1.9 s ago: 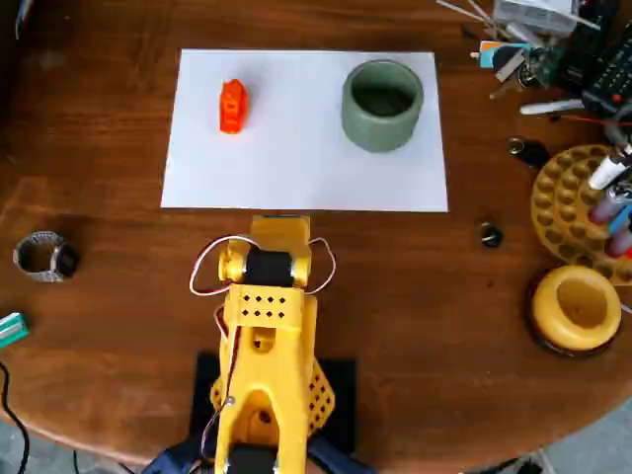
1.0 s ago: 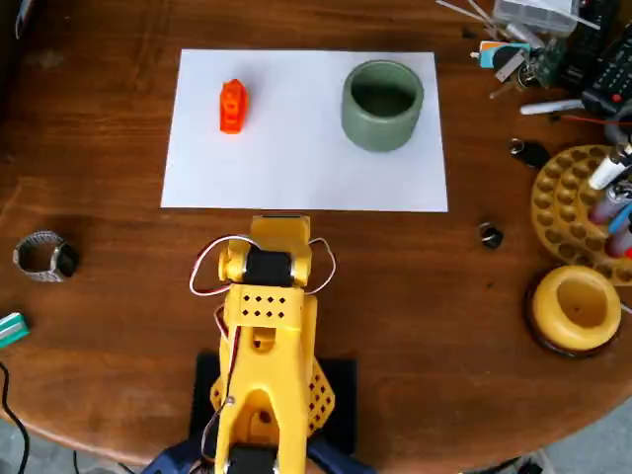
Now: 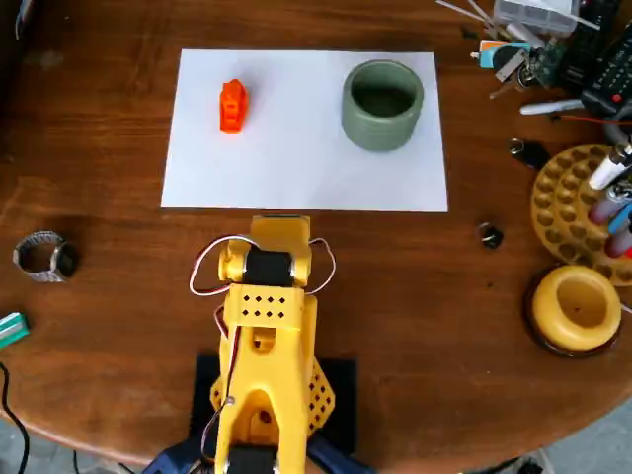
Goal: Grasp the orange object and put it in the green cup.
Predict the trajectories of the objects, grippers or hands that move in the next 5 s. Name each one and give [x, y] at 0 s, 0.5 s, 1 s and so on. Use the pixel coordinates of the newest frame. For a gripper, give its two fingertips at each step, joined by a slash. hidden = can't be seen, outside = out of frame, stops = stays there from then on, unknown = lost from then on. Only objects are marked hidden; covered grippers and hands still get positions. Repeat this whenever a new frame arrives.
gripper: [289, 244]/[289, 244] [289, 244]/[289, 244] [289, 244]/[289, 244] [289, 244]/[289, 244] [289, 244]/[289, 244] [286, 218]/[286, 218] [250, 151]/[251, 151] [230, 138]/[234, 137] [224, 116]/[235, 114] [218, 104]/[245, 98] [210, 104]/[240, 97]

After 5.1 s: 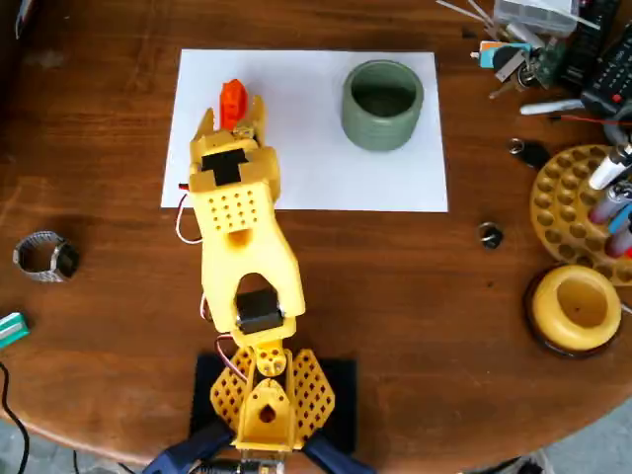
orange toy boat: [233, 107] [230, 107] [227, 111] [249, 97] [313, 69] [357, 77] [385, 79] [388, 73] hidden [383, 103] [383, 103]
gripper: [213, 107]/[243, 100] [214, 93]/[245, 86] [216, 85]/[222, 84] [242, 68]/[248, 67] [318, 38]/[325, 39] [385, 51]/[391, 53] [398, 48]/[404, 50] [395, 39]/[406, 42] [389, 37]/[408, 42] [270, 31]/[291, 32] [264, 110]/[268, 110]

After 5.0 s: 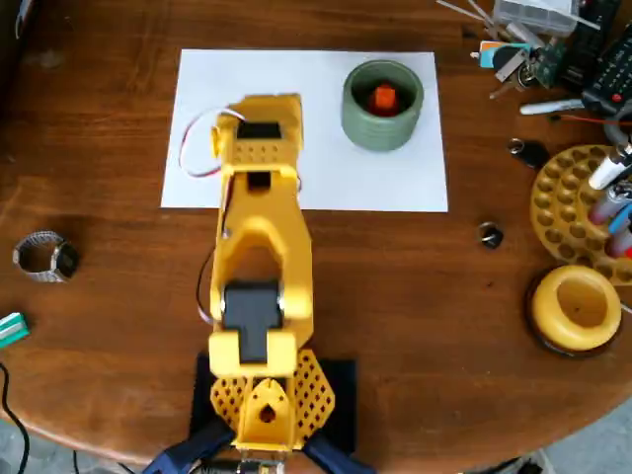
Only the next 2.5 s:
gripper: [264, 110]/[268, 110] [285, 221]/[285, 221] [294, 255]/[295, 255] [282, 237]/[283, 237] [278, 246]/[278, 246] [279, 246]/[279, 246]

